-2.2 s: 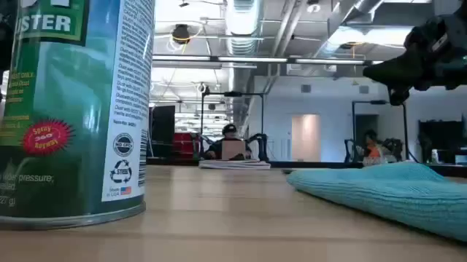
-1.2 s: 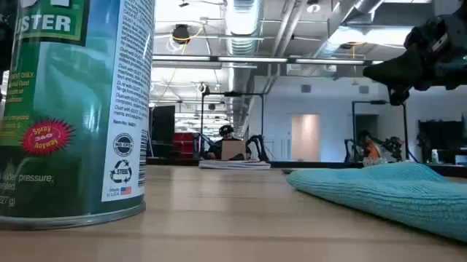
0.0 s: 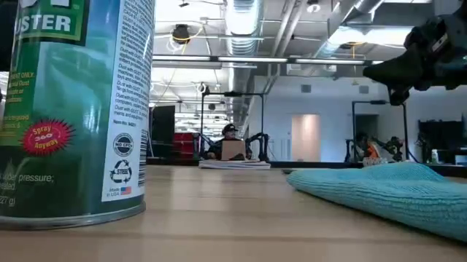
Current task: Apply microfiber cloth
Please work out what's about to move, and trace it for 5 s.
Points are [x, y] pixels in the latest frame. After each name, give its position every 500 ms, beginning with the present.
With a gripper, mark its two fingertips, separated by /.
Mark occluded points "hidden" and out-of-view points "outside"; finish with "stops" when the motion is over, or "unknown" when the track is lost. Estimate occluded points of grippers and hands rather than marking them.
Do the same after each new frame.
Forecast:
black tablet: [323, 173] [323, 173] [323, 173] [323, 173] [323, 173] [323, 173] [323, 173] [322, 173] [320, 173] [317, 173] [311, 173]
left gripper: outside outside outside outside [244, 77]/[242, 75] [262, 90]/[260, 87] [291, 110]/[289, 107] [303, 130]/[301, 127] [310, 149]/[308, 147] [318, 169]/[315, 167] [311, 169]/[308, 168]

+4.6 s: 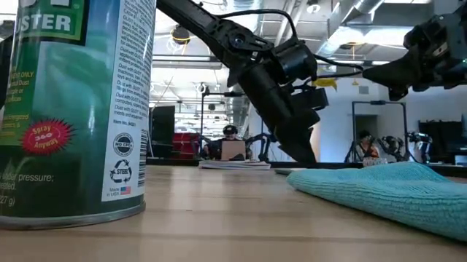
black tablet: [317, 173] [310, 173] [302, 173] [272, 174] [248, 174] stops
left gripper: [317, 169]/[314, 167] [310, 169]/[307, 168] [301, 170]/[298, 169] [255, 144]/[255, 141] [214, 124]/[216, 121] [191, 131]/[192, 128] [190, 132]/[192, 128] [205, 129]/[207, 125] [213, 120]/[214, 116] [194, 85]/[195, 82] [176, 50]/[176, 47]
right gripper: [362, 72]/[363, 76] [365, 81]/[366, 84] [367, 84]/[368, 87] [365, 90]/[366, 93] [359, 99]/[360, 103] [339, 127]/[342, 130] [318, 145]/[321, 148] [295, 157]/[298, 160] [280, 162]/[283, 164] [296, 134]/[299, 136] [312, 106]/[315, 109]

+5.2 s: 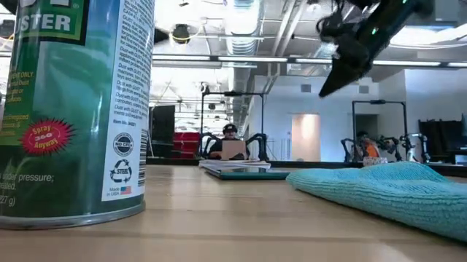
left gripper: [169, 36]/[169, 33] [148, 72]/[148, 69] [143, 100]/[143, 97] [157, 117]/[157, 113] [175, 131]/[176, 127] [199, 139]/[206, 139] [211, 134]/[223, 139] [209, 137]/[222, 139] [201, 143]/[204, 140] [201, 172]/[204, 170] [200, 175]/[204, 172]
right gripper: [319, 95]/[322, 98] [311, 87]/[314, 90] [283, 113]/[286, 117] [277, 130]/[280, 134] [279, 144]/[281, 147] [286, 160]/[289, 164] [283, 148]/[288, 159] [254, 145]/[264, 156] [247, 145]/[259, 155] [247, 145]/[260, 156] [269, 137]/[270, 154]

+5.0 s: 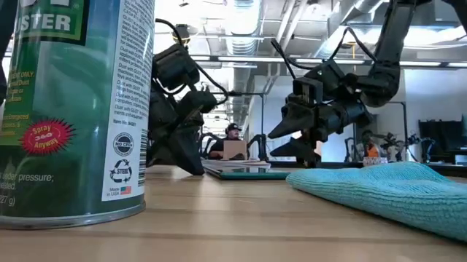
black tablet: [248, 174] [249, 174] [250, 174] [247, 174] [245, 174] [246, 174] [246, 174] [239, 174] [215, 173] [216, 173] [221, 173]
left gripper: [200, 175]/[204, 172] [202, 175]/[207, 173] [204, 175]/[209, 172] [204, 175]/[209, 172] [207, 172]/[212, 169] [218, 168]/[223, 164] [227, 164]/[231, 160] [218, 165]/[223, 161] [195, 166]/[199, 164] [194, 161]/[198, 159] [185, 169]/[189, 167]
right gripper: [269, 137]/[270, 154] [270, 156]/[271, 166] [268, 163]/[276, 171] [261, 156]/[271, 170] [267, 163]/[277, 171] [268, 164]/[278, 172] [267, 164]/[277, 172] [265, 164]/[275, 172] stops

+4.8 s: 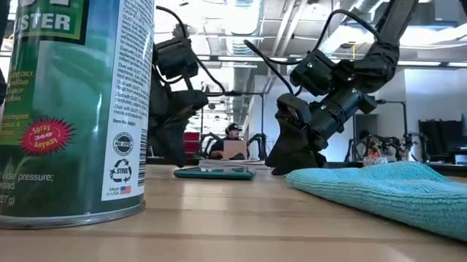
black tablet: [216, 173] [229, 173] [236, 173] [248, 171] [257, 172] [258, 173] [257, 168] [255, 161] [259, 141] [266, 114] [296, 77]
left gripper: [180, 167]/[184, 165] [193, 172]/[197, 169] [201, 173]/[206, 170] [208, 174]/[214, 171] [212, 175]/[218, 172] [213, 175]/[218, 172] [214, 175]/[219, 171] [214, 175]/[219, 171] [215, 142]/[219, 138] [216, 87]/[218, 83] [204, 38]/[205, 34]
right gripper: [265, 164]/[272, 173] [265, 164]/[273, 173] [264, 163]/[273, 173] [263, 163]/[273, 173] [265, 167]/[273, 173] [263, 163]/[272, 173] [259, 159]/[267, 168] [255, 154]/[261, 162] [259, 136]/[263, 142] [267, 110]/[270, 114] [298, 76]/[301, 76]

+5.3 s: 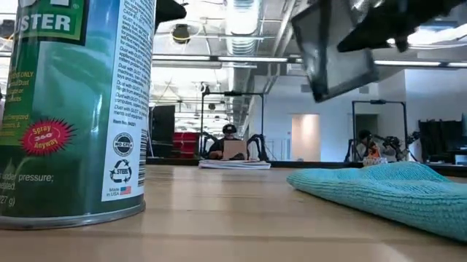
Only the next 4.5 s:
black tablet: [334, 45] [304, 47] [268, 52] [232, 57] [196, 62] [196, 71] [190, 82] stops
right gripper: [338, 49]/[340, 46] [306, 53]/[309, 51] [272, 58]/[275, 56] [237, 62]/[240, 61] [202, 67]/[205, 65] [197, 76]/[200, 75] [193, 86]/[195, 84] stops

